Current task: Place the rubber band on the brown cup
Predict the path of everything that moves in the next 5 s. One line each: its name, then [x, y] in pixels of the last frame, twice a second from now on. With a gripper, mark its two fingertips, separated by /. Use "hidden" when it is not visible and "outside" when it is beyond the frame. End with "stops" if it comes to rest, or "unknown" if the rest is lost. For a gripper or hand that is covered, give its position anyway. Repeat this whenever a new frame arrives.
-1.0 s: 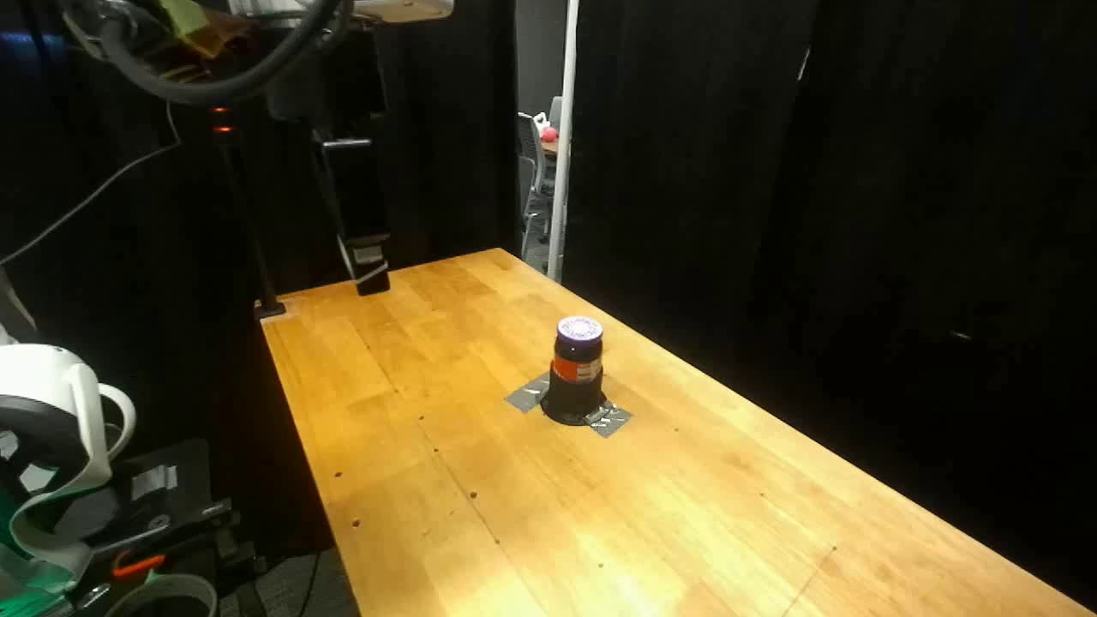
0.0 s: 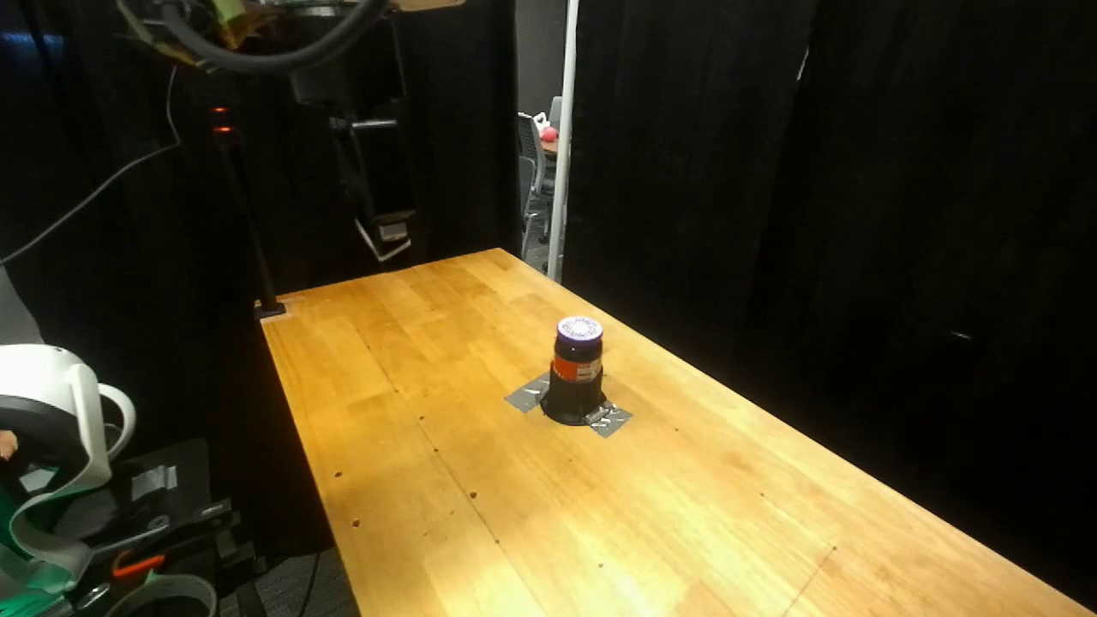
rubber band: [382, 247] [486, 208] [552, 245] [576, 287] [584, 316] [594, 329] [585, 334] [577, 339] [557, 357] stops
gripper: [398, 271]/[376, 243] [513, 221]/[473, 212] [578, 258]/[535, 246] [600, 303]/[559, 287] [606, 330]/[568, 309] [615, 347]/[578, 324] [602, 358]/[564, 333] [592, 361]/[550, 333] [573, 378]/[530, 347] [559, 384]/[524, 360] [547, 373]/[536, 366]

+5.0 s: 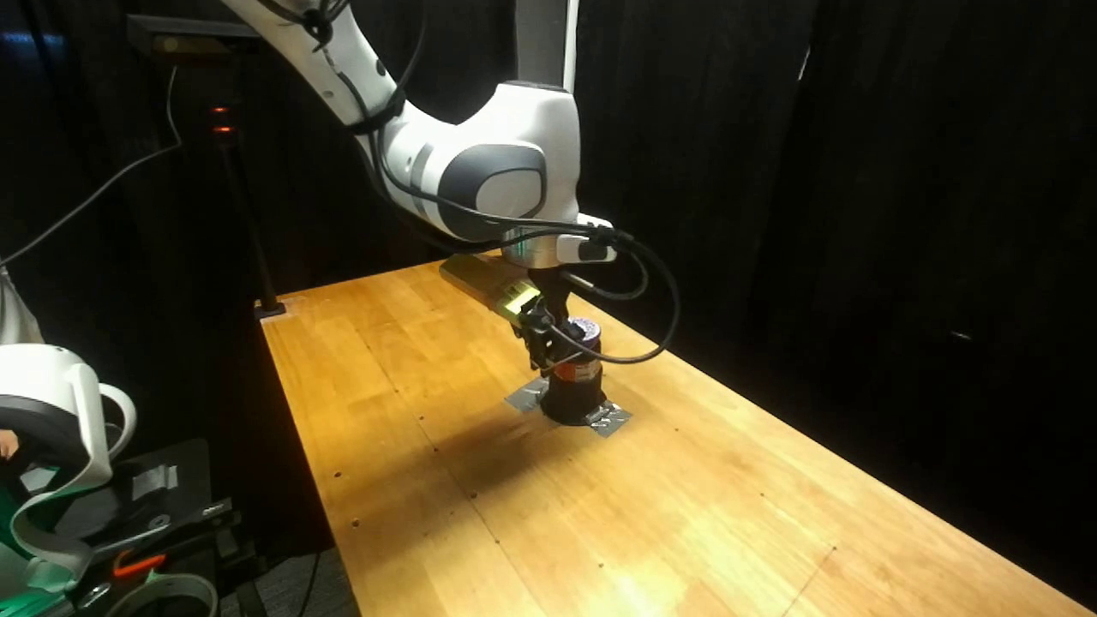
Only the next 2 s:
rubber band: [552, 360] [566, 351] [572, 348] stops
gripper: [547, 373]/[536, 366] [552, 350]/[547, 346] [555, 341]/[550, 337] [543, 335]/[539, 331] [542, 331]/[537, 326]

